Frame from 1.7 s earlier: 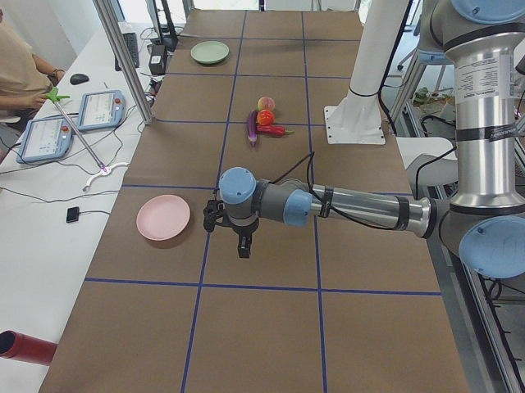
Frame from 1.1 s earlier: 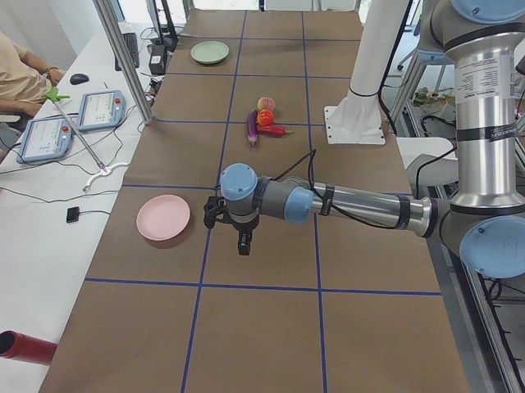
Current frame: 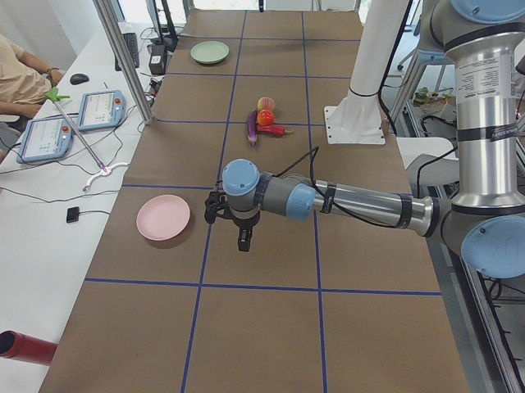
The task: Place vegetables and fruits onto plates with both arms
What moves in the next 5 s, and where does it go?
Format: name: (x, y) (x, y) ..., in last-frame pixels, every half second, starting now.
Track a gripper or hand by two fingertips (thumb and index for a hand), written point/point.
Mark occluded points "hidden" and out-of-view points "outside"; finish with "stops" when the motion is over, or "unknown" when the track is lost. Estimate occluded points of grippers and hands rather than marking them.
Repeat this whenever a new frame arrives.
robot's left gripper: (246, 246)/(250, 219) (245, 241)/(250, 215) (241, 228)/(245, 203) (242, 181)/(239, 159) (246, 144)/(237, 127) (245, 129)/(230, 119) (253, 127)/(236, 121) (256, 134)/(239, 130) (260, 135)/(243, 132) stops
robot's right gripper: (262, 12)/(262, 6) (260, 15)/(258, 9) (258, 25)/(256, 20) (258, 29)/(256, 24) (258, 31)/(256, 26) stops

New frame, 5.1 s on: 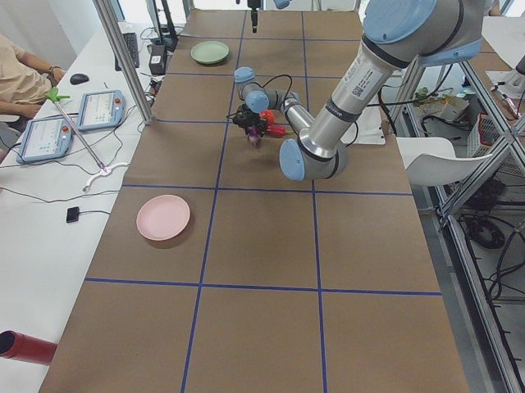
purple eggplant: (254, 130) (237, 129) (219, 128) (201, 139) (183, 174) (166, 207) (164, 207) (163, 206) (162, 208) stops
red pomegranate: (267, 118) (274, 119) (281, 121) (286, 122) stops
robot's left gripper: (261, 137)/(248, 134) (252, 134)/(245, 133) (223, 127)/(216, 124) (192, 143)/(187, 138) (162, 177)/(161, 171) (154, 215)/(153, 208) (151, 223)/(150, 216) (148, 218)/(146, 204) (148, 212)/(145, 194) (148, 208)/(146, 191) (149, 207)/(146, 190)
robot's right gripper: (254, 33)/(254, 28) (254, 33)/(253, 28) (249, 37)/(249, 33) (246, 54)/(249, 49) (250, 71)/(254, 65) (255, 79)/(260, 73) (261, 87)/(266, 80) (268, 95)/(273, 88) (274, 101)/(278, 92) (273, 106)/(277, 97) (272, 108)/(276, 99)

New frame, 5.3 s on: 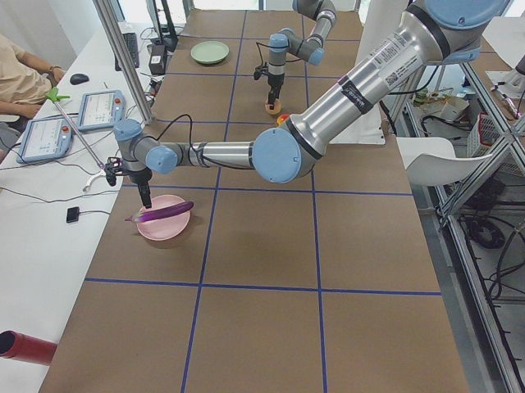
yellow-pink peach: (273, 106) (265, 96) (257, 86) (242, 72) (223, 57) (212, 49) (210, 49) (207, 49) (207, 51) (208, 54) (209, 55)
robot's left gripper: (149, 207)/(146, 190) (149, 206)/(146, 188) (158, 188)/(154, 171) (197, 158)/(191, 142) (248, 137)/(242, 123) (268, 134)/(261, 121) (277, 135)/(271, 122) (278, 136)/(272, 124) (277, 137)/(272, 126) (276, 135)/(274, 131) (275, 133)/(274, 129)
robot's right gripper: (271, 109)/(276, 100) (270, 109)/(275, 101) (258, 93)/(263, 86) (236, 69)/(241, 61) (218, 56)/(222, 48) (209, 52)/(213, 44) (206, 49)/(210, 40) (205, 48)/(210, 39) (204, 45)/(208, 35) (204, 35)/(207, 26) (217, 39)/(222, 33)

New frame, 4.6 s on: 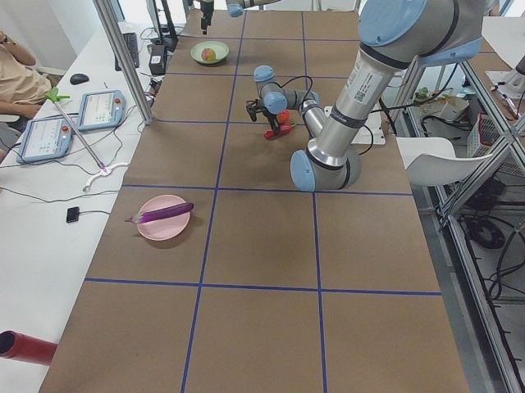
red chili pepper: (279, 131) (274, 127) (269, 123) (249, 124) (222, 131) (190, 155) (166, 173) (160, 181) (155, 190) (152, 201) (151, 206)
red pomegranate: (281, 117) (280, 116) (278, 116) hidden hidden hidden (279, 117) (278, 115) (273, 108) (263, 94) (248, 75)
human hand on the right: outside outside (34, 60)/(39, 61) (46, 68)/(51, 68) (60, 77)/(65, 77) (58, 79)/(64, 80) (57, 79)/(62, 81) (57, 79)/(62, 81) (52, 76)/(57, 77) (39, 67)/(44, 68) outside
robot's left gripper: (276, 135)/(274, 131) (275, 132)/(274, 129) (270, 127)/(268, 123) (249, 123)/(247, 119) (216, 136)/(214, 131) (176, 166)/(175, 161) (161, 176)/(160, 171) (159, 178)/(158, 173) (148, 196)/(147, 191) (143, 208)/(142, 198) (140, 202)/(138, 184)
robot's right gripper: (205, 35)/(209, 26) (219, 40)/(224, 35) (240, 66)/(247, 61) (261, 92)/(268, 87) (274, 105)/(282, 100) (277, 113)/(285, 107) (274, 119)/(283, 112) (275, 120)/(283, 113) (270, 112)/(278, 106) (260, 98)/(269, 92) (243, 78)/(253, 73)

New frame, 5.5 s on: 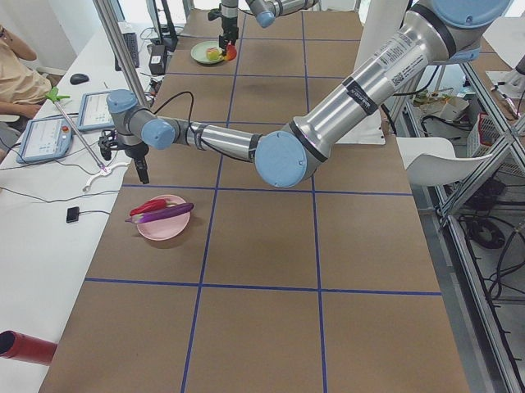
red pomegranate: (229, 52) (215, 41) (208, 35) (206, 34) (204, 40) (201, 44) stops
robot's left gripper: (146, 183)/(143, 165) (156, 170)/(151, 151) (173, 165)/(169, 146) (176, 160)/(173, 142) (177, 159)/(173, 141) (181, 160)/(177, 141) (201, 171)/(200, 150) (223, 190)/(226, 168) (233, 199)/(238, 177) (235, 207)/(241, 185) (239, 217)/(247, 195)
robot's right gripper: (225, 55)/(232, 50) (209, 44)/(215, 37) (204, 36)/(209, 28) (204, 38)/(209, 31) (205, 44)/(210, 36) (205, 43)/(210, 34) (215, 35)/(219, 28) (236, 23)/(238, 17) (248, 20)/(250, 14) (254, 15)/(253, 8) (259, 13)/(256, 6)

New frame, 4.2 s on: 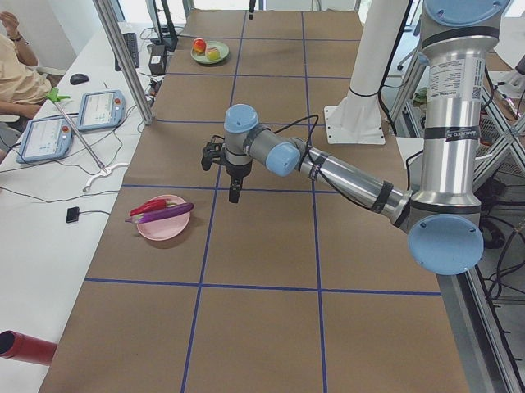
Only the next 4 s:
robot's left gripper: (234, 202)/(239, 180) (236, 209)/(242, 188) (243, 222)/(250, 199) (243, 242)/(249, 216) (240, 251)/(247, 224) (238, 252)/(246, 225) (235, 252)/(243, 225) stops
robot's right gripper: (250, 19)/(251, 13) (255, 13)/(253, 6) (262, 13)/(258, 6) stops

